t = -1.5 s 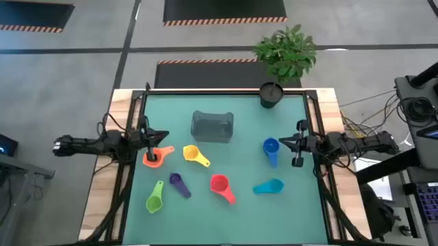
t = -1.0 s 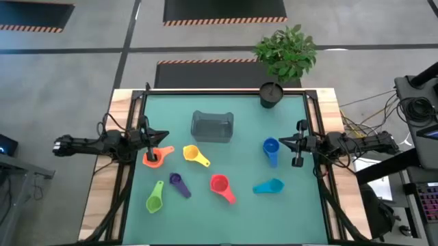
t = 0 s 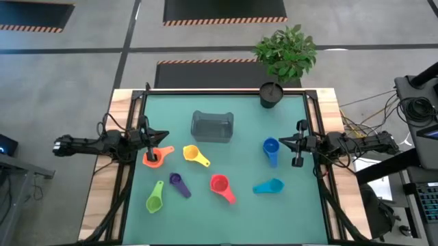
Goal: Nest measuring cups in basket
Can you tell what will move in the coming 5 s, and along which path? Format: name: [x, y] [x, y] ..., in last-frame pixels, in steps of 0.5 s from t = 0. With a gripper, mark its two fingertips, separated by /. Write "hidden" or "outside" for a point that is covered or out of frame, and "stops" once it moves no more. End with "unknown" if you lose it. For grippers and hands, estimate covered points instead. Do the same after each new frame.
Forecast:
robot's left gripper: [169, 132]/[169, 132] [169, 132]/[169, 132] [169, 132]/[169, 132] [169, 132]/[169, 132] [155, 123]/[155, 123] [152, 121]/[152, 121] [152, 121]/[152, 121] [150, 120]/[150, 120] [149, 120]/[149, 120] [145, 118]/[145, 118] [143, 117]/[143, 117]
robot's right gripper: [275, 143]/[275, 143] [275, 143]/[275, 143] [275, 144]/[275, 144] [278, 142]/[278, 142] [276, 138]/[276, 138] [256, 142]/[256, 142] [242, 170]/[242, 170] [252, 180]/[252, 180] [246, 188]/[246, 188] [233, 197]/[238, 191] [228, 200]/[237, 189]

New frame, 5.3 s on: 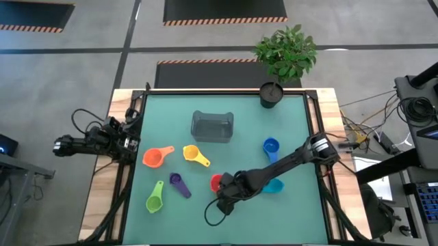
red measuring cup: [222, 187] [221, 188] [221, 187] [212, 171] [202, 156] [193, 152] [184, 148] [176, 145] [168, 144] [163, 147] [159, 151]
robot's right gripper: [225, 201]/[233, 191] [226, 197]/[231, 190] [227, 195]/[231, 189] [223, 180]/[226, 175] [208, 158]/[210, 152] [199, 151]/[200, 145] [193, 154]/[194, 148] [183, 153]/[183, 147] [174, 150]/[174, 144] [167, 153]/[166, 147] [166, 156]/[166, 150]

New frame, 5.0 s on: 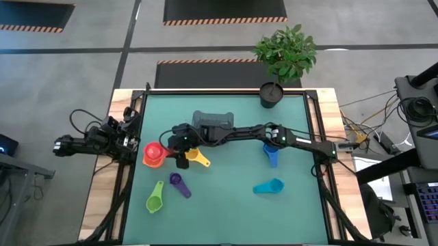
robot's left gripper: [141, 115]/[141, 115] [141, 115]/[141, 115] [141, 115]/[141, 115] [141, 115]/[141, 115] [141, 115]/[141, 115] [147, 122]/[147, 122] [173, 135]/[173, 135] [194, 159]/[194, 159] [178, 169]/[178, 169] [177, 159]/[177, 159] [176, 156]/[176, 156]
robot's right gripper: [166, 156]/[166, 150] [166, 157]/[166, 150] [166, 154]/[166, 148] [167, 151]/[167, 144] [174, 148]/[173, 142] [185, 165]/[185, 164] [207, 169]/[207, 169] [231, 167]/[231, 167] [235, 167]/[235, 167] stops

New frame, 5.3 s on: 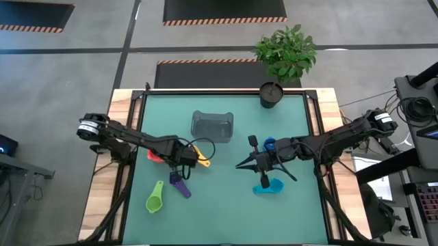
robot's left gripper: [178, 160]/[178, 160] [177, 155]/[177, 155] [174, 158]/[174, 158] [177, 153]/[177, 153] [177, 152]/[177, 152] [174, 156]/[174, 156] [174, 149]/[174, 149] [173, 147]/[173, 147] [194, 154]/[194, 154] [198, 159]/[198, 159] [188, 160]/[188, 160]
robot's right gripper: [235, 167]/[235, 167] [236, 168]/[236, 168] [236, 168]/[236, 168] [236, 168]/[236, 168] [236, 168]/[236, 168] [236, 168]/[236, 168] [236, 168]/[236, 168] [236, 168]/[236, 168] [237, 168]/[237, 168] [239, 166]/[239, 166] [248, 167]/[248, 167]

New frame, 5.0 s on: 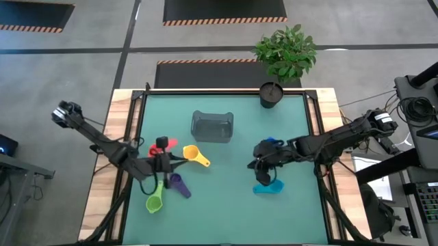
dark blue measuring cup: [272, 151] [272, 151] [272, 151] [272, 151] [271, 151] [260, 149] [225, 142] [194, 141] [175, 142] [167, 144] [165, 146]
robot's left gripper: [188, 160]/[188, 160] [178, 153]/[178, 153] [179, 154]/[179, 154] [179, 154]/[179, 154] [179, 154]/[179, 154] [179, 153]/[179, 153] [171, 134]/[171, 134] [163, 128]/[163, 128] stops
robot's right gripper: [248, 167]/[248, 167] [261, 153]/[261, 153] [267, 141]/[267, 141] [264, 151]/[268, 147] [265, 150]/[267, 148] [257, 150]/[257, 150] [220, 147]/[220, 147] [191, 147]/[191, 147] [173, 148]/[173, 148] [165, 149]/[165, 149] [164, 151]/[164, 150]

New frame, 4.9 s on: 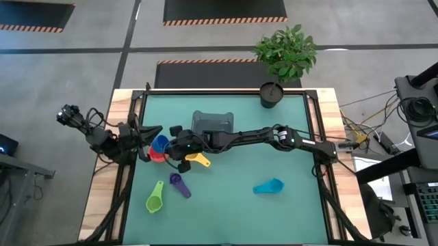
dark blue measuring cup: [165, 146] [167, 148] [170, 150] [176, 159] [178, 165] stops
robot's left gripper: [162, 128]/[162, 128] [162, 127]/[162, 127] [162, 127]/[162, 127] [162, 127]/[162, 127] [165, 135]/[165, 135] [182, 154]/[182, 154] [188, 178]/[188, 178] [183, 181]/[184, 184] [179, 177]/[179, 187] [179, 175]/[178, 184] [175, 166]/[174, 173]
robot's right gripper: [165, 151]/[164, 151] [163, 152]/[163, 152] [164, 153]/[164, 150] [163, 152]/[162, 149] [185, 152]/[185, 152] [201, 161]/[201, 161] [226, 157]/[226, 157] [233, 156]/[233, 156] [234, 151]/[234, 151] stops

